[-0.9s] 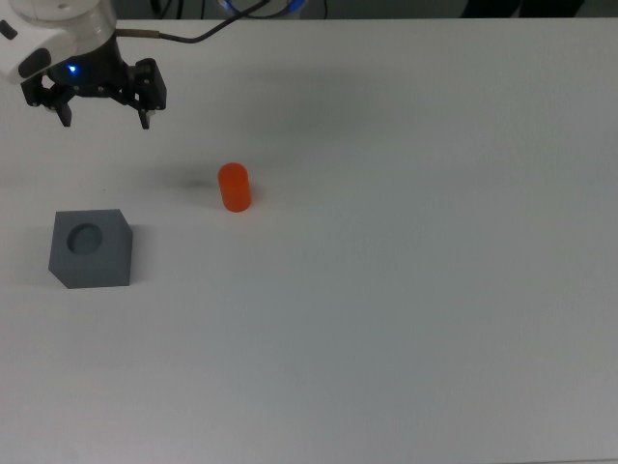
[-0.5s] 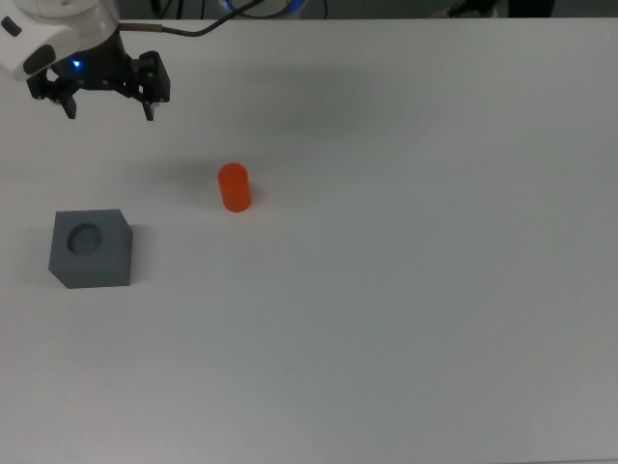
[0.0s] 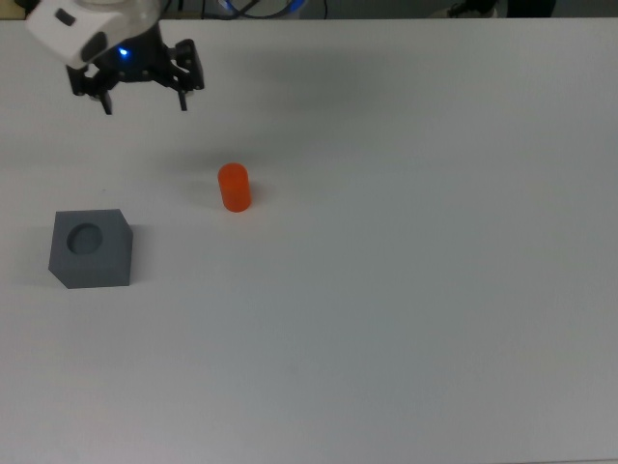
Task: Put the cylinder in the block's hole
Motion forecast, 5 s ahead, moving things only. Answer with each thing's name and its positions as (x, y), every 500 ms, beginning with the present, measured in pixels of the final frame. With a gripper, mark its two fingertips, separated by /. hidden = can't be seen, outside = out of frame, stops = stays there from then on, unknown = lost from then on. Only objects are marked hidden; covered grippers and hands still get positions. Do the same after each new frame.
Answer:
orange cylinder: (235, 188) (235, 188) (235, 188) (238, 187) (147, 191) (75, 215) (68, 230) (76, 219) (76, 225) stops
gripper: (113, 111)/(182, 108) (184, 141)/(243, 130) (202, 183)/(257, 170) (222, 186)/(254, 177) (159, 194)/(194, 189) (57, 202)/(95, 204) (49, 219)/(86, 222) (58, 209)/(94, 211) (54, 207)/(100, 210) (42, 181)/(112, 184) (66, 112)/(138, 112)

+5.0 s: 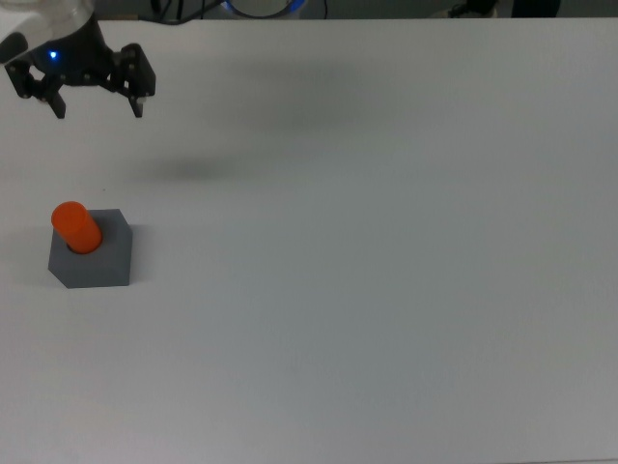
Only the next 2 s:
gripper: (66, 112)/(138, 112) (85, 116)/(156, 114) (99, 118)/(170, 118) stops

